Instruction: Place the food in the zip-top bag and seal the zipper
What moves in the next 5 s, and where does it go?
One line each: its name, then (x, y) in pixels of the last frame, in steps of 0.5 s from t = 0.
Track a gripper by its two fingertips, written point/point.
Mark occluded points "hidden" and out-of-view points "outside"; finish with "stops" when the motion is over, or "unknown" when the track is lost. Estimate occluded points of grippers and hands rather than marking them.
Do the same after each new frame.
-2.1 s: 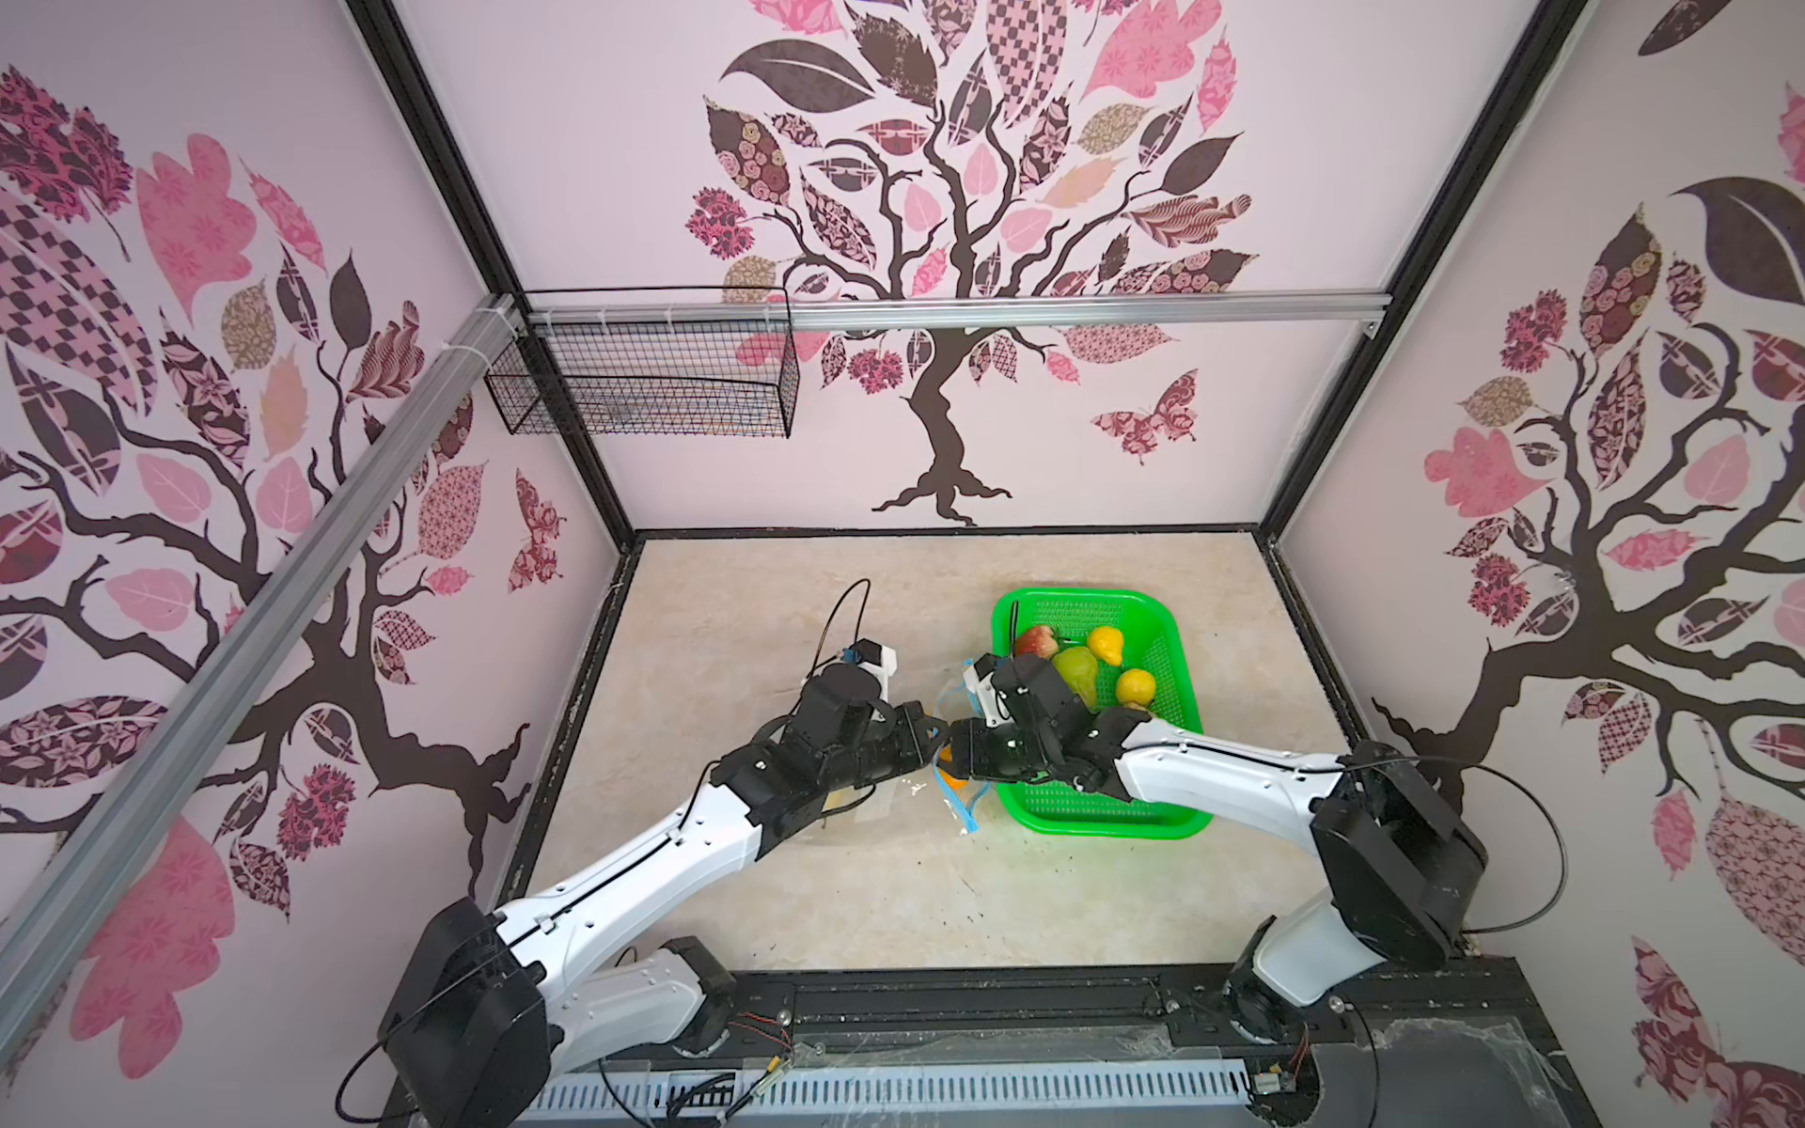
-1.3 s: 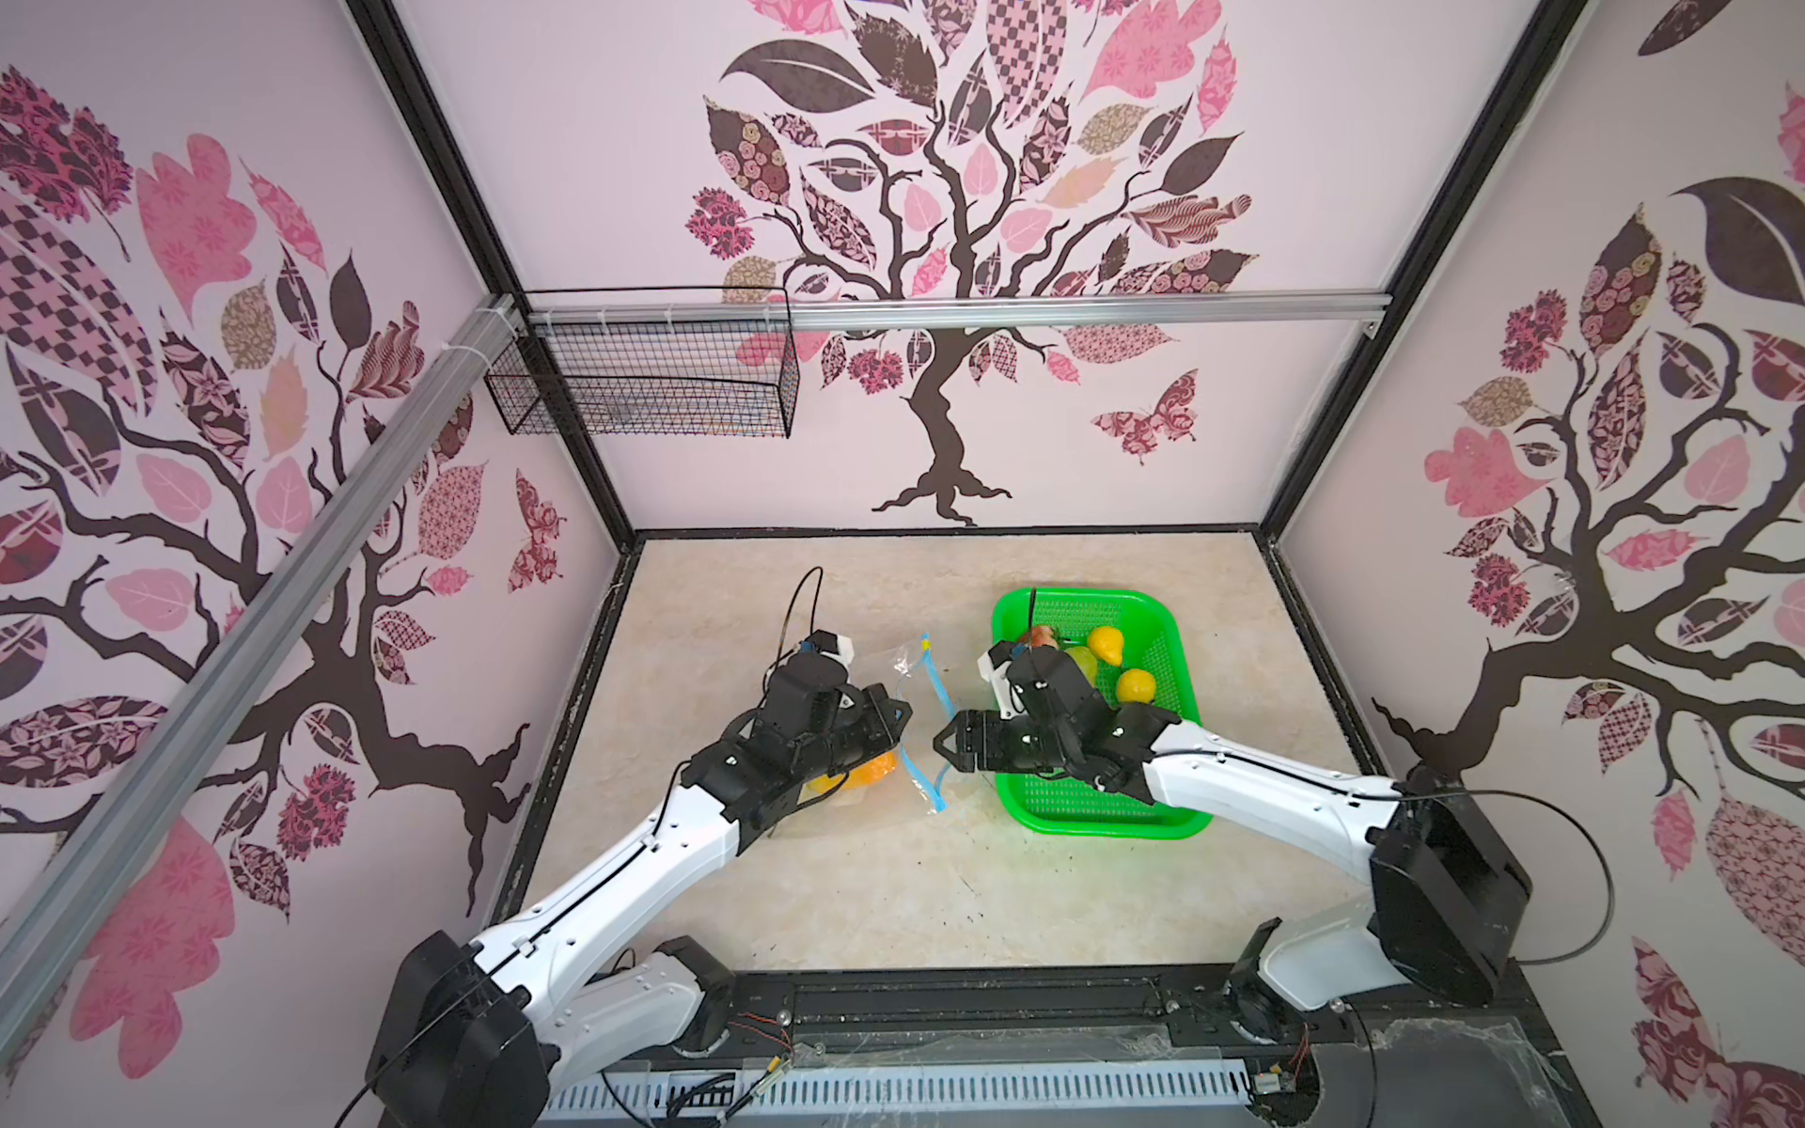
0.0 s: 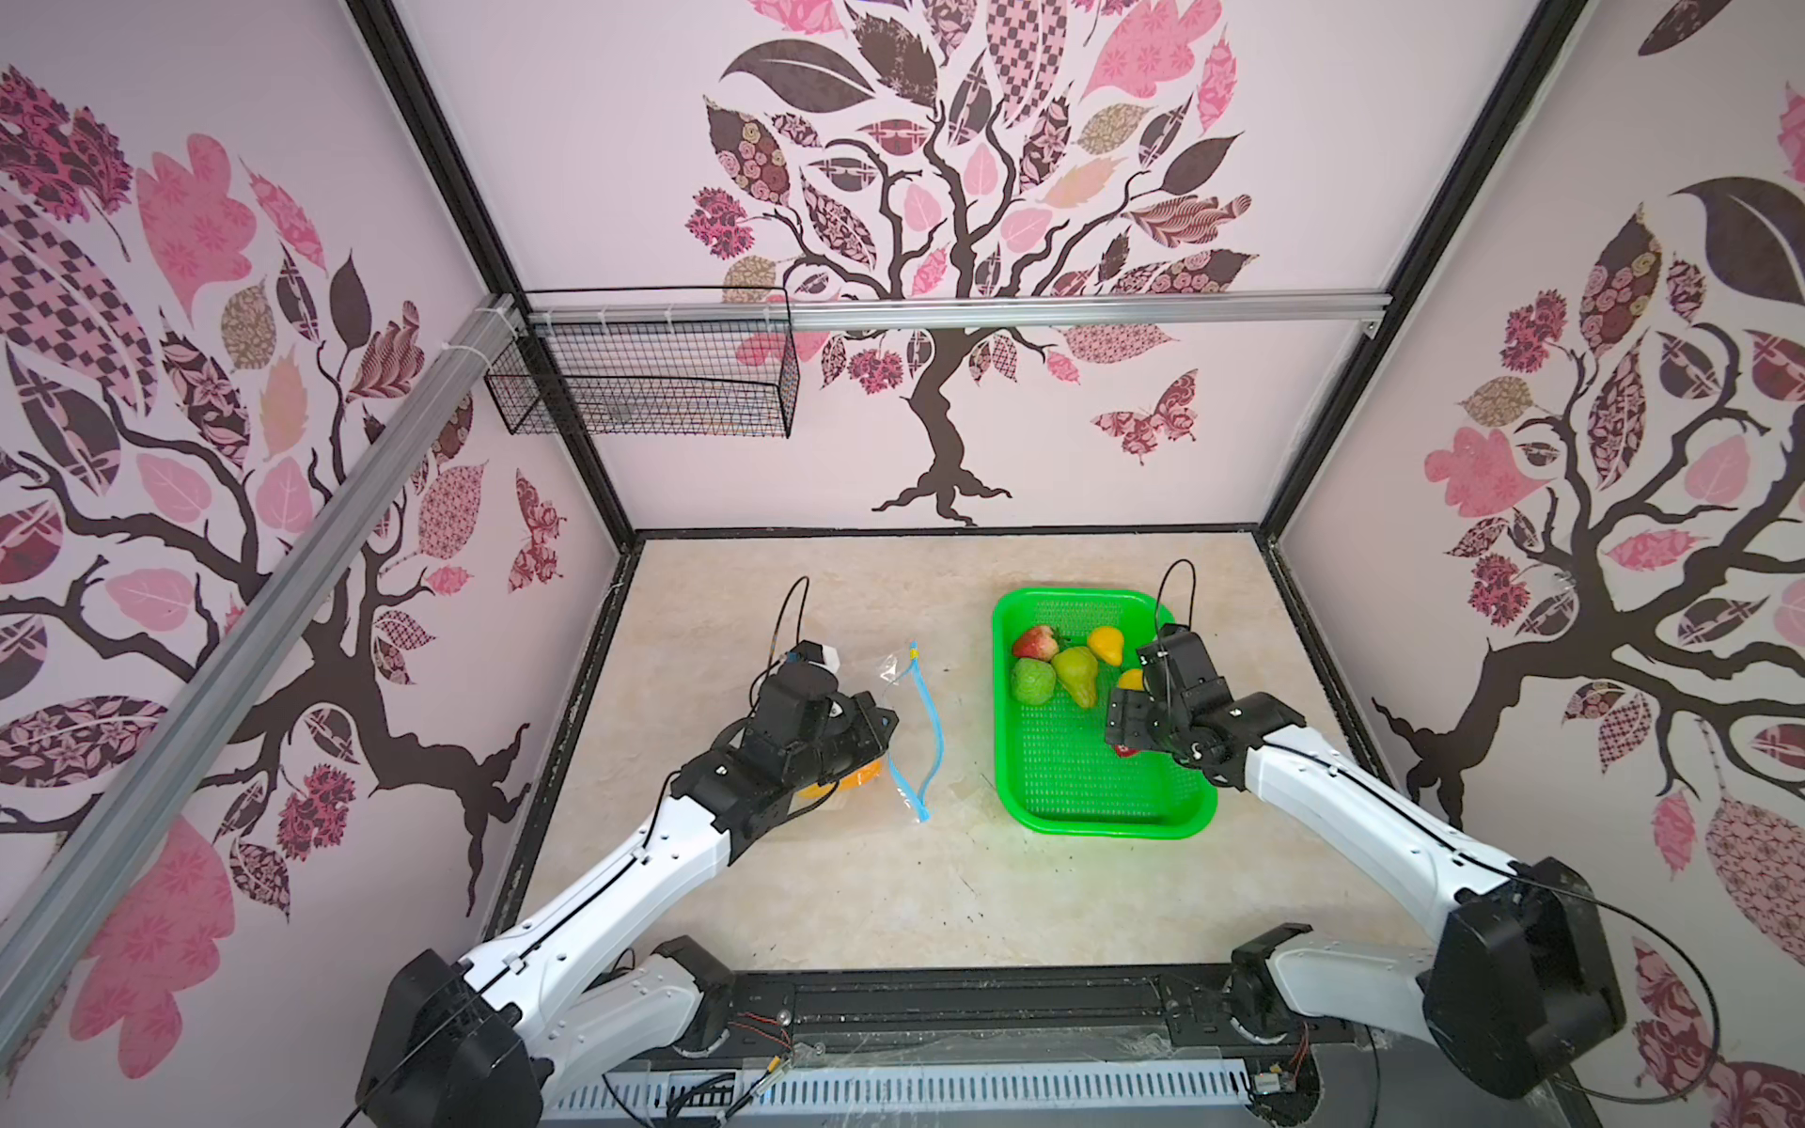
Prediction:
small red toy fruit: (1125, 742) (1120, 739) (1111, 736) (1106, 733) (1103, 733) (1092, 725) (1072, 722) (1018, 735) (963, 748) (911, 757) (865, 765)
robot's left gripper: (894, 720)/(895, 719) (892, 721)/(893, 720) (893, 721)/(894, 721) (894, 724)/(896, 723) (895, 725)/(897, 724) (895, 726)/(897, 725) (907, 736)/(908, 735) (924, 735)/(925, 734) (933, 724)/(934, 724) (923, 714)/(925, 713) (907, 700)/(907, 699)
robot's right gripper: (1111, 713)/(1178, 721) (1098, 732)/(1161, 738) (1089, 726)/(1149, 732) (1088, 717)/(1146, 722) (1094, 715)/(1135, 719) (1094, 717)/(1135, 721) (1051, 708)/(1085, 708) (976, 734)/(1003, 727) (923, 748)/(951, 740) (903, 760)/(944, 748) (940, 727)/(988, 713)

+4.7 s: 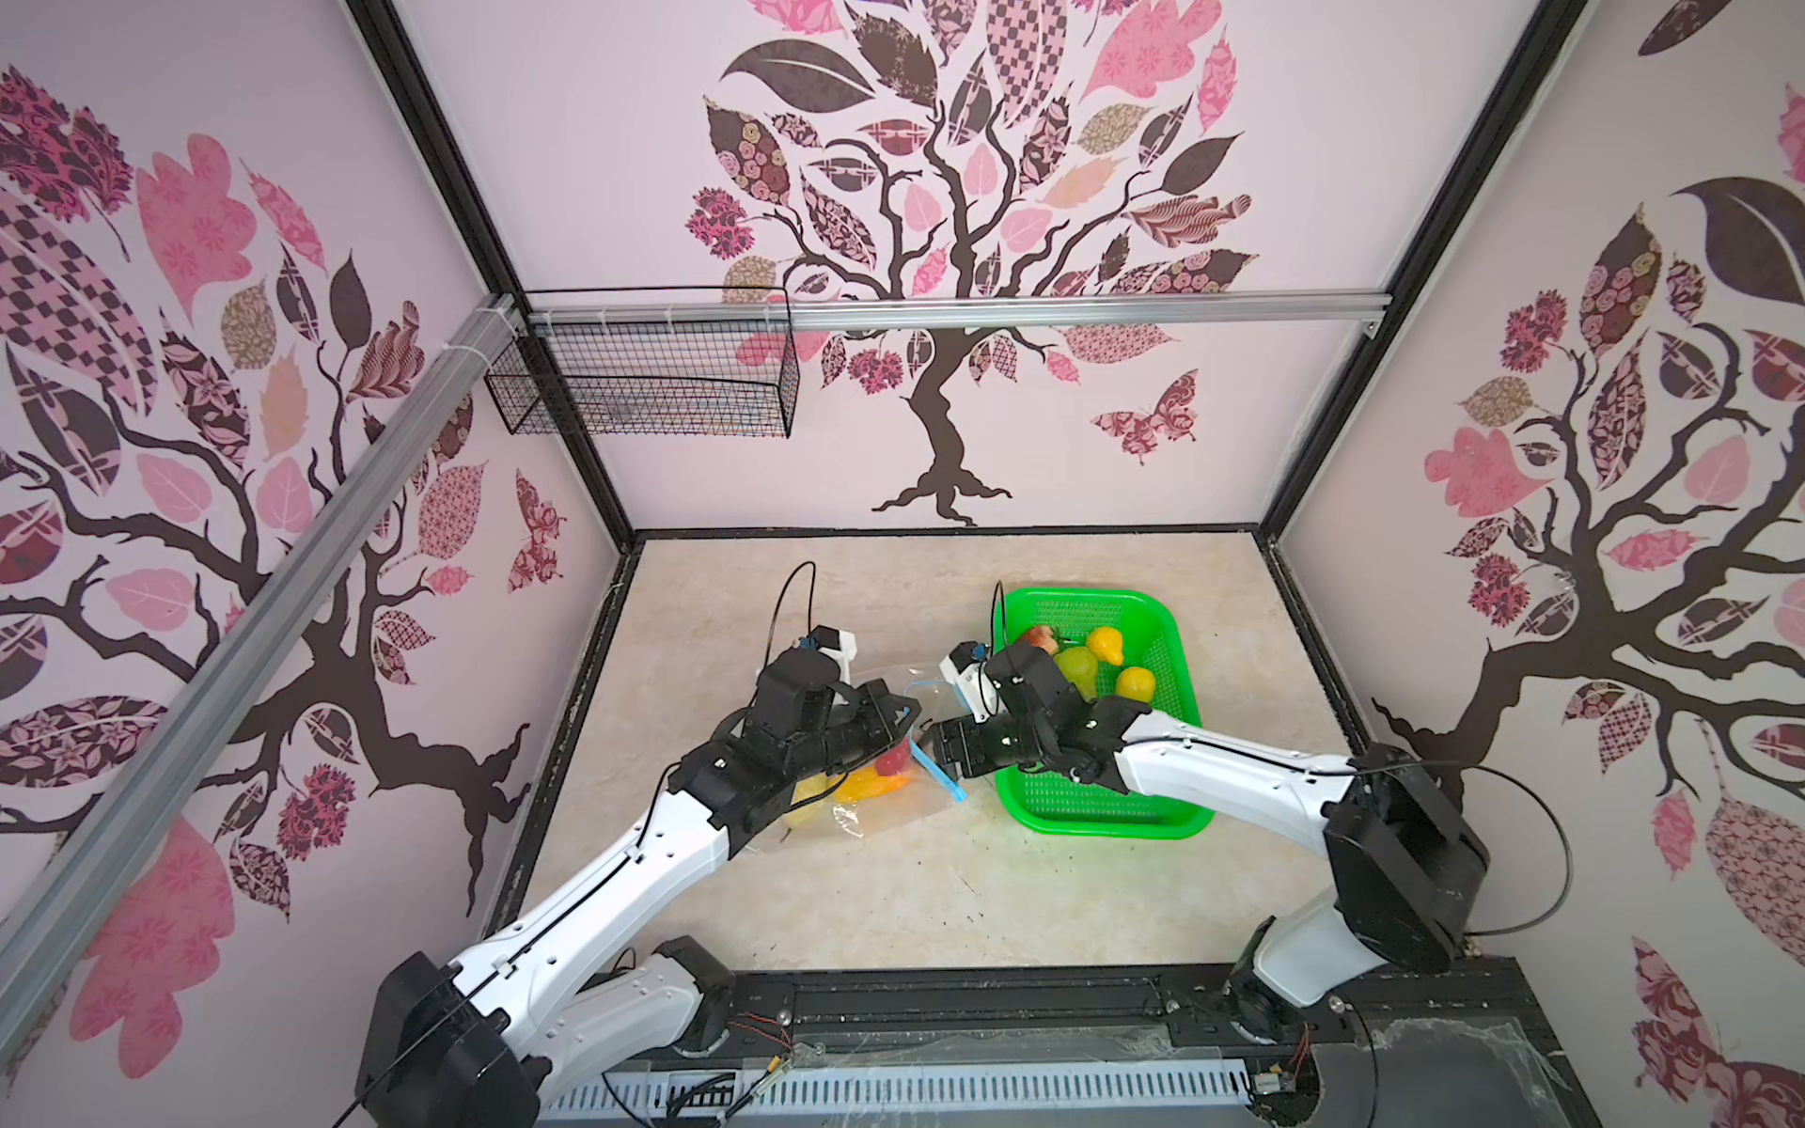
small red toy fruit: (891, 759) (847, 769) hidden hidden hidden hidden hidden hidden hidden hidden hidden
round green toy fruit: hidden (1032, 680) (1032, 680) (1032, 680) (1033, 680) (1034, 682) (1043, 688) (1028, 711) (979, 741) (954, 761) (944, 764)
robot's right gripper: (911, 754)/(954, 742) (983, 699)/(1035, 691) (1020, 689)/(1080, 688) (1008, 677)/(1065, 683) (1011, 677)/(1063, 685) (1017, 675)/(1055, 681) (1033, 686)/(1071, 688) (1022, 715)/(1051, 712) (967, 743)/(990, 733) (943, 757)/(967, 747) (916, 768)/(947, 755)

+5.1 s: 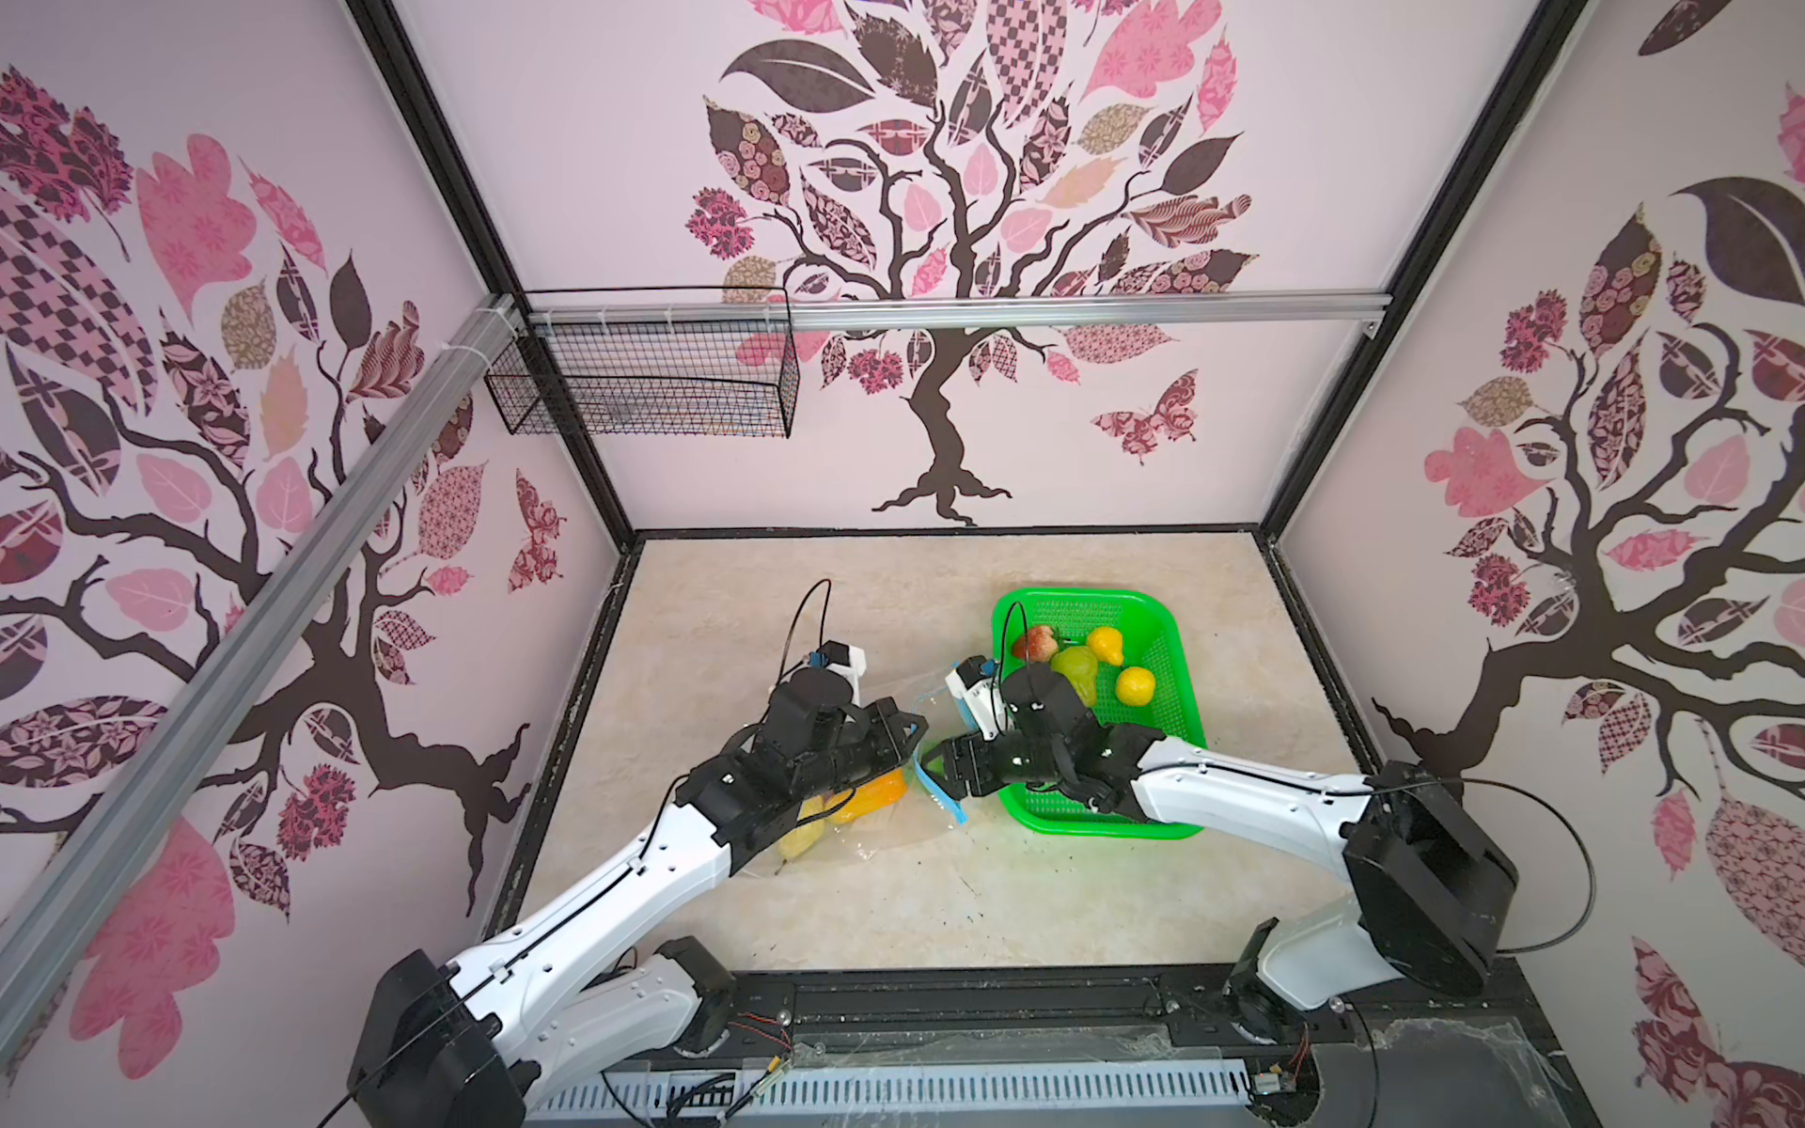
clear zip-top bag with blue zipper: (871, 773) (866, 773) (869, 770) (869, 770) (871, 759) (876, 730) (879, 704) (889, 720) (902, 730) stops
elongated orange toy food: (871, 792) (863, 795) (860, 795) (860, 795) (867, 775) (882, 726) (877, 707) (881, 739) (881, 755) stops
pale yellow toy potato: (801, 829) (795, 829) (795, 829) (795, 829) (807, 819) (837, 792) (846, 762) (842, 754) (840, 766) stops
small red toy fruit: hidden hidden hidden hidden (835, 779) (856, 753) (853, 720) hidden hidden hidden hidden
round green toy fruit: (942, 764) (934, 761) (922, 761) (920, 761) (914, 758) (900, 749) (856, 765) (846, 777) (857, 784) stops
robot's left gripper: (924, 726)/(925, 725) (915, 721)/(916, 720) (911, 717)/(912, 717) (909, 716)/(910, 715) (907, 715)/(908, 714) (881, 694)/(883, 693) (829, 640)/(831, 639) (874, 655)/(876, 655) (920, 692)/(921, 692) stops
robot's right gripper: (915, 768)/(950, 755) (927, 747)/(969, 730) (986, 713)/(1027, 705) (964, 752)/(985, 751) (961, 758)/(971, 757) (958, 711)/(960, 710) (950, 667)/(951, 667) (971, 730)/(972, 730) (1006, 730)/(1008, 730) (998, 699)/(1041, 692) (1040, 645)/(1097, 641)

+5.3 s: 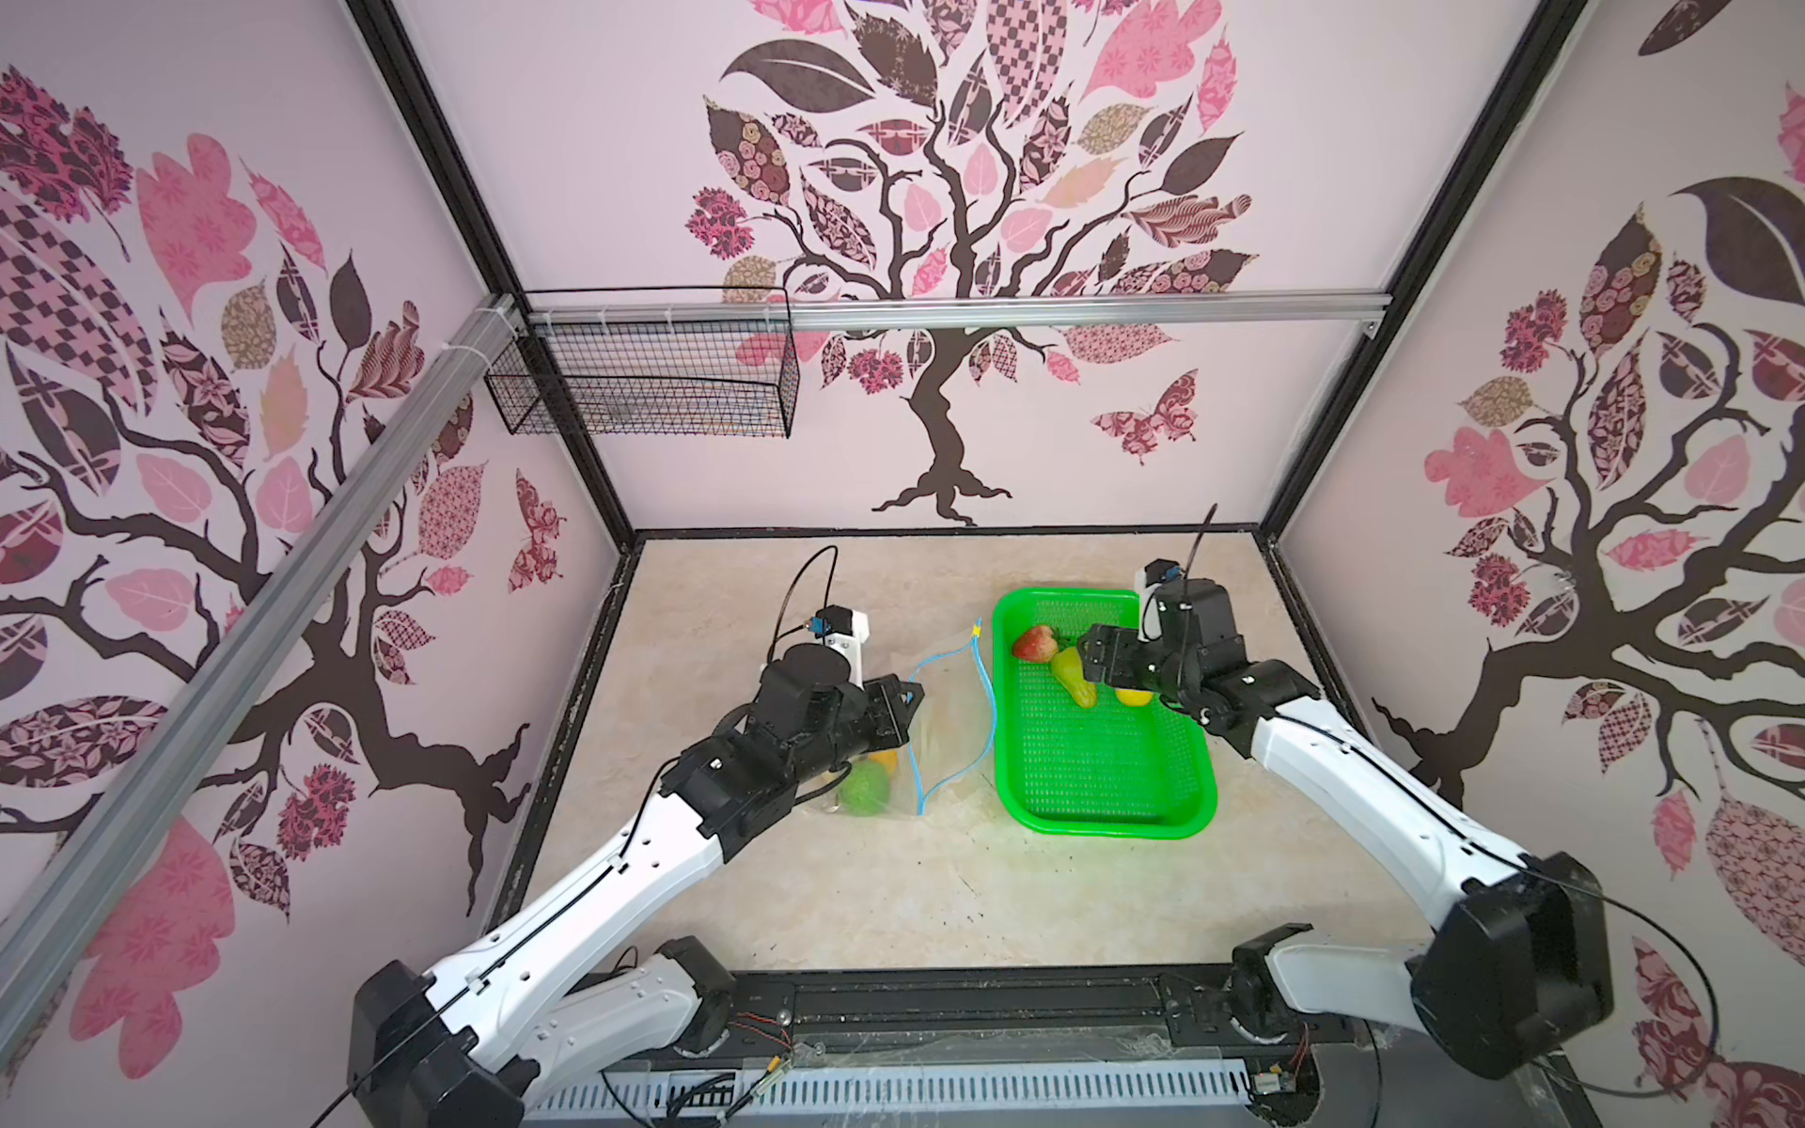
clear zip-top bag with blue zipper: (905, 733) (905, 733) (904, 733) (868, 712) (814, 687) (820, 721) (847, 732) (853, 735) (858, 738) (864, 745) (867, 754)
elongated orange toy food: (880, 761) (880, 761) (880, 761) (854, 735) (812, 706) (807, 750) (821, 763) stops
pale yellow toy potato: (840, 775) (840, 775) (840, 775) (825, 762) (796, 752) (781, 795) (790, 797) stops
round green toy fruit: (866, 787) (866, 787) (866, 787) (851, 779) (828, 774) (824, 806) stops
yellow-green toy pear: (1075, 674) (1075, 674) (1076, 674) (1076, 675) (1075, 677) (1078, 668) (1067, 618) (997, 629) (942, 671) (933, 712) (937, 743)
robot's left gripper: (919, 692)/(921, 692) (919, 693)/(921, 693) (920, 694)/(921, 694) (862, 671)/(863, 671) (778, 634)/(779, 634) (843, 649)/(845, 649) (901, 663)/(902, 662) (905, 682)/(907, 681) (894, 680)/(895, 680) (901, 685)/(902, 685) (917, 708)/(919, 708)
robot's right gripper: (1077, 643)/(1136, 649) (1052, 663)/(1114, 658) (1046, 667)/(1104, 660) (1056, 673)/(1096, 670) (1051, 675)/(1089, 672) (1055, 666)/(1093, 664) (1067, 601)/(1107, 602) (953, 634)/(982, 630) (910, 668)/(934, 661) (908, 711)/(936, 702) (921, 753)/(959, 743)

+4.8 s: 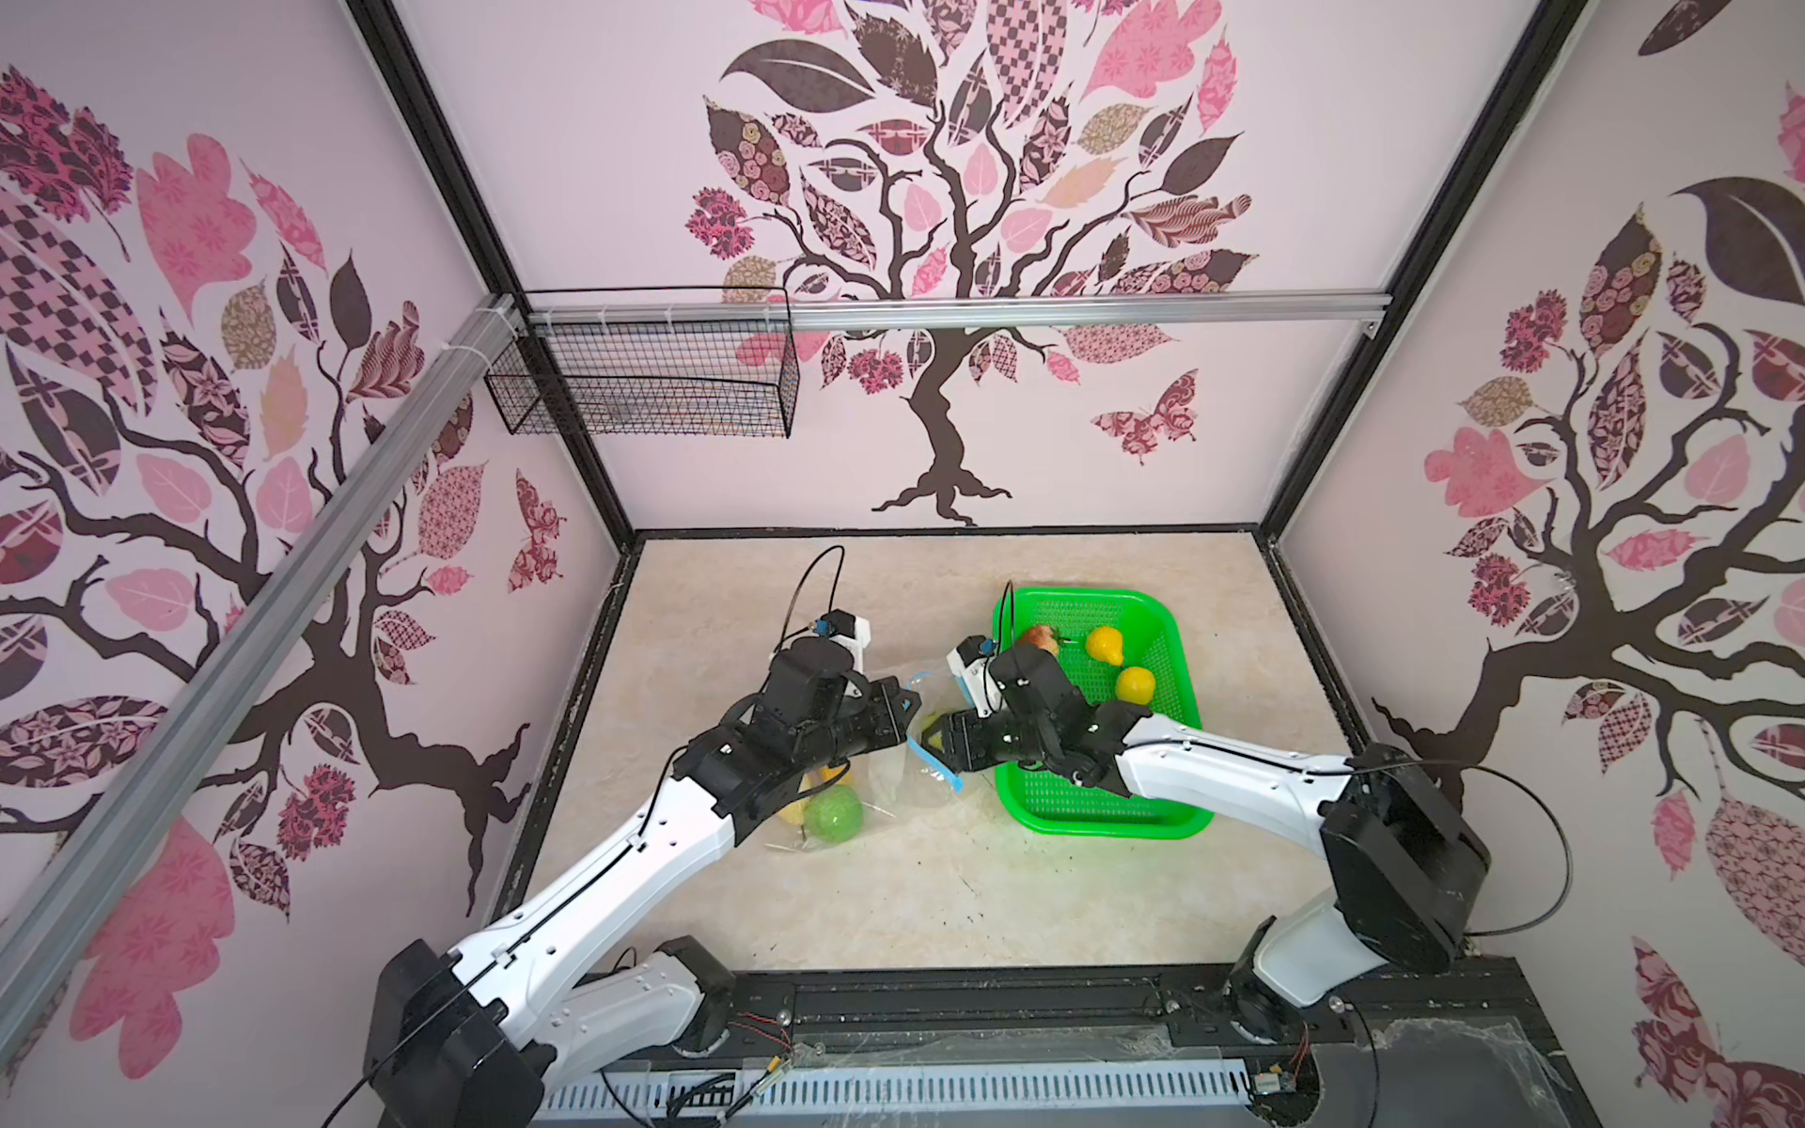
pale yellow toy potato: (798, 807) (798, 809) (795, 808) (826, 838) stops
round green toy fruit: (832, 815) (829, 815) (824, 820) (874, 846) stops
yellow-green toy pear: (939, 739) (934, 747) (877, 740) (883, 764) stops
robot's right gripper: (919, 742)/(952, 733) (916, 757)/(961, 743) (916, 740)/(964, 725) (959, 687)/(1004, 681) (963, 692)/(1004, 683) (1058, 650)/(1116, 648) (1101, 679)/(1158, 680) (1088, 685)/(1142, 684) (1093, 681)/(1150, 681) (1100, 677)/(1139, 678) (1100, 670)/(1135, 672)

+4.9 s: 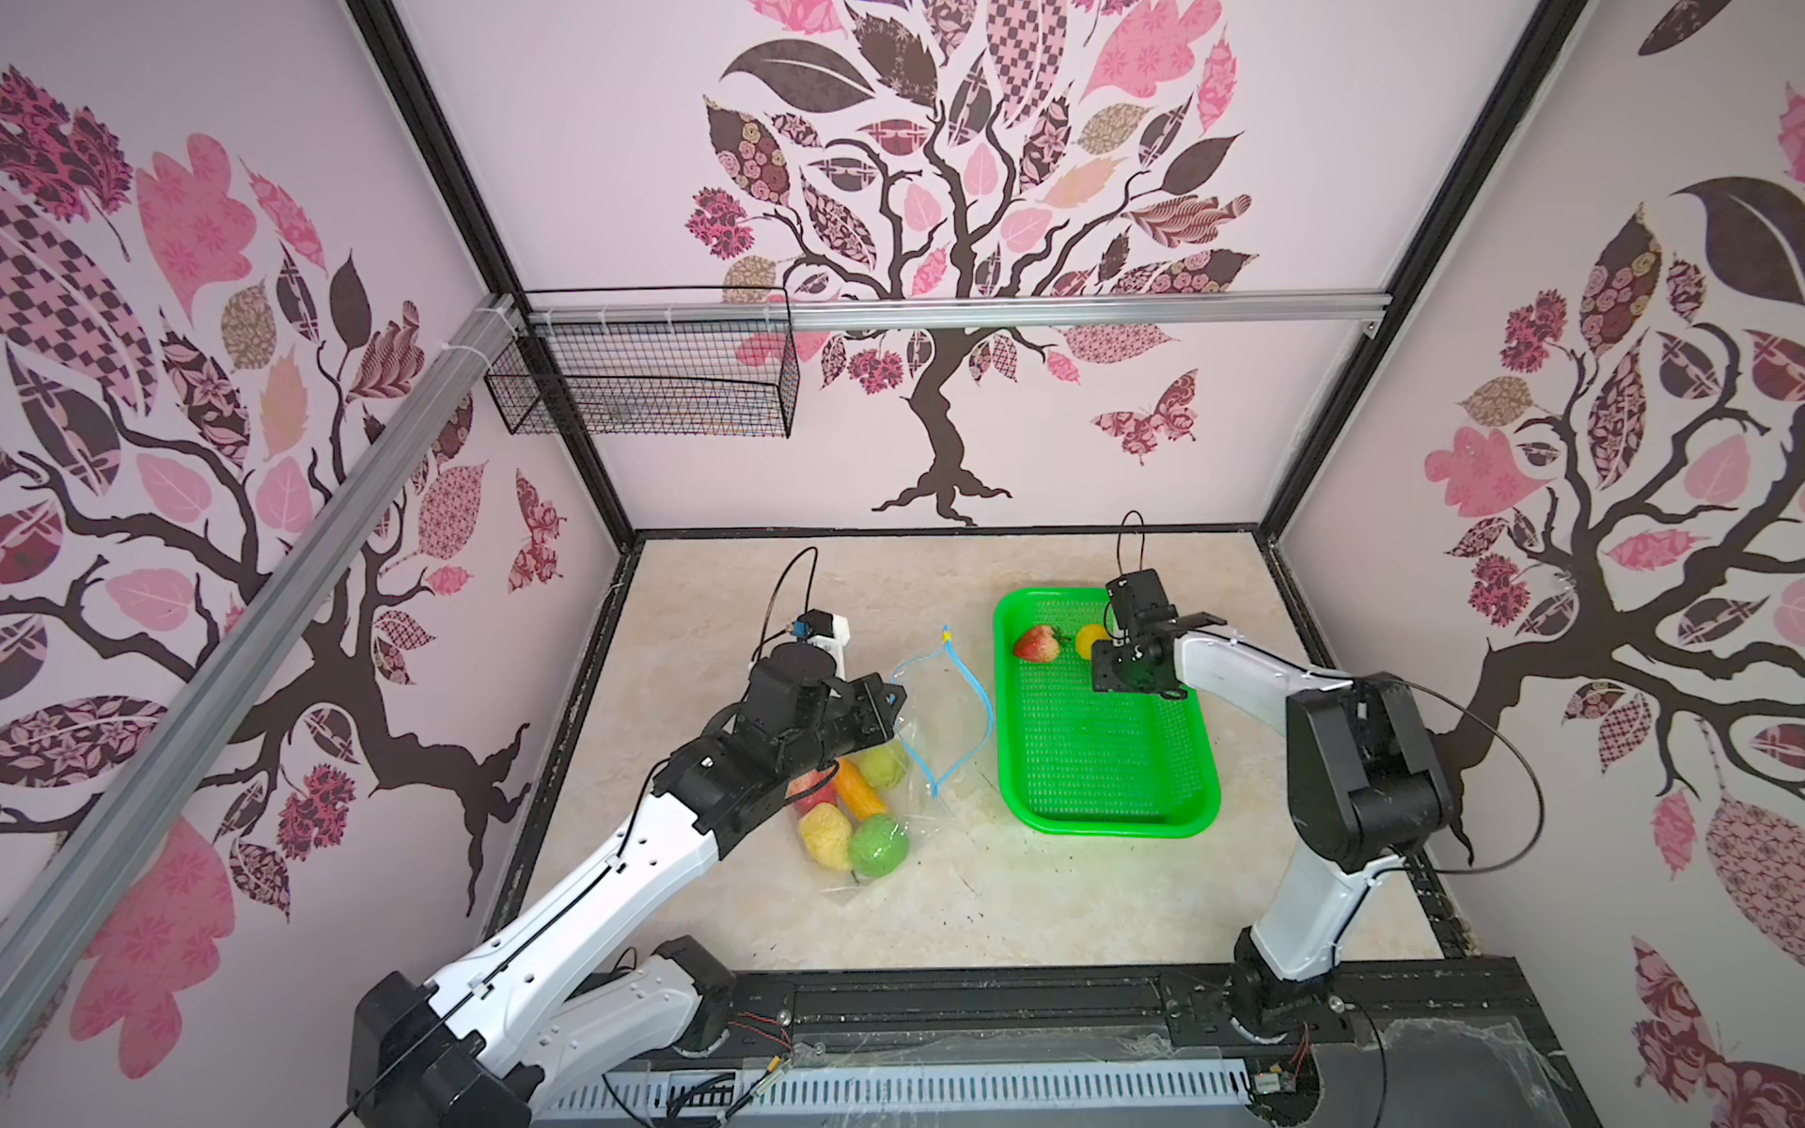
yellow toy lemon: hidden (1089, 654) (1008, 662) (951, 709) (955, 736) (946, 736) (903, 750) stops
robot's right gripper: (1099, 673)/(1134, 675) (1081, 654)/(1114, 657) (986, 669)/(1011, 662) (926, 725)/(953, 711) (937, 745)/(971, 726) (922, 746)/(969, 720) (965, 671)/(1015, 655) (1017, 643)/(1078, 634) (1092, 645)/(1155, 650) (1071, 625)/(1120, 624) (1065, 647)/(1106, 646)

